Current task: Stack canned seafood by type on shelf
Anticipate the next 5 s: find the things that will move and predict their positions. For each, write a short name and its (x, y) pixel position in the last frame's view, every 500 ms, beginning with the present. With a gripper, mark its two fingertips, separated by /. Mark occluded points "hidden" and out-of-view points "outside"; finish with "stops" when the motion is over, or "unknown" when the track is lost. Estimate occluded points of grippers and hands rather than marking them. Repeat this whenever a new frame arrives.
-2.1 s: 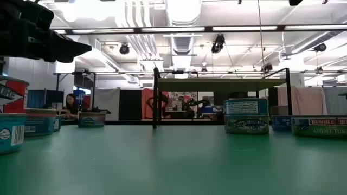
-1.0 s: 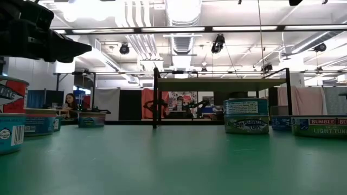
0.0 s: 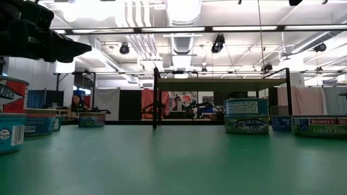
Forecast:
robot's left gripper: (91, 49)/(91, 49) (91, 49)/(91, 49) (91, 49)/(91, 49) (91, 48)/(91, 48) (91, 35)/(91, 35) (90, 26)/(90, 26) (92, 27)/(92, 27) (95, 34)/(95, 34) (98, 48)/(98, 48) (100, 48)/(100, 48) (103, 41)/(103, 41)
robot's right gripper: outside outside outside/(284, 1) (280, 7)/(278, 9) (277, 11)/(276, 12) outside (236, 8)/(236, 10) (199, 13)/(198, 15) (216, 61)/(215, 62) (252, 60)/(251, 61) (242, 55)/(241, 56)

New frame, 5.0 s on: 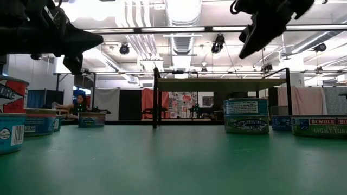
green Bumble Bee tuna can: (329, 127) (329, 127) (329, 127) (329, 127) (329, 127) (329, 127) (327, 127) (324, 127) (321, 127) (315, 127) (310, 127)
robot's left gripper: (103, 41)/(103, 41) (105, 38)/(105, 38) (107, 45)/(107, 45) (108, 45)/(108, 45) (108, 45)/(108, 45) (108, 45)/(108, 45) (108, 45)/(108, 45) (108, 45)/(108, 45) (108, 46)/(108, 46) (108, 46)/(108, 46) (108, 43)/(108, 43)
robot's right gripper: (242, 55)/(241, 56) (253, 42)/(252, 43) (331, 21)/(326, 25) outside outside (337, 55)/(334, 57) (312, 81)/(312, 82) (327, 110)/(327, 110) (318, 120)/(318, 120) (280, 91)/(279, 92) (291, 72)/(289, 73)

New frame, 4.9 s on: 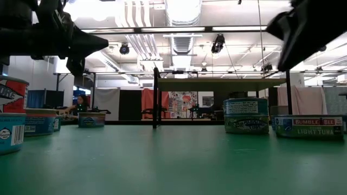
robot's left gripper: (108, 44)/(108, 44) (109, 45)/(109, 45) (110, 43)/(110, 43) (110, 44)/(110, 44) (110, 45)/(110, 45) (110, 42)/(110, 42) (136, 36)/(136, 36) (134, 41)/(134, 41) stops
robot's right gripper: (285, 70)/(282, 70) (309, 93)/(307, 92) (302, 111)/(300, 110) (305, 113)/(303, 113) (297, 112)/(295, 111) (296, 100)/(294, 100) (314, 76)/(312, 77) (305, 96)/(293, 96) (303, 111)/(291, 112) (303, 116)/(291, 119) (303, 128)/(298, 130)

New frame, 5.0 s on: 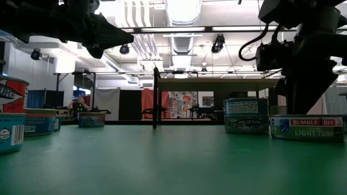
robot's right gripper: (303, 128)/(298, 130) (300, 130)/(300, 130) (289, 107)/(289, 107) (291, 102)/(291, 102) (288, 85)/(288, 86) (308, 92)/(312, 101) (307, 101)/(314, 117) (302, 120)/(307, 133) (301, 125)/(303, 132) (299, 122)/(299, 123) (296, 112)/(296, 112)

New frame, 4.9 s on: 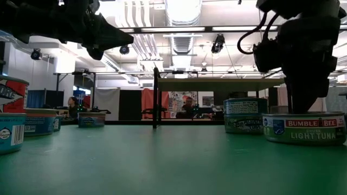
green Bumble Bee tuna can: (304, 128) (302, 129) (300, 129) stops
robot's right gripper: (298, 115)/(298, 115) (280, 91)/(280, 91) outside (251, 47)/(238, 53) (282, 75)/(281, 76) (276, 87)/(276, 87) (289, 83)/(289, 83) (281, 66)/(281, 66) (301, 90)/(301, 90) (304, 118)/(304, 118) (322, 139)/(322, 139)

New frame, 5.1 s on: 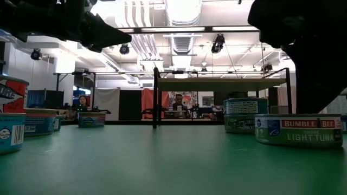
green Bumble Bee tuna can: (299, 131) (292, 131) (287, 131) (283, 130) (287, 123) (294, 115) (301, 107) stops
robot's right gripper: (323, 142)/(324, 142) (322, 168)/(322, 168) (292, 122)/(292, 122) (307, 101)/(307, 101) (306, 108)/(306, 108) (307, 121)/(307, 121) outside outside outside outside outside

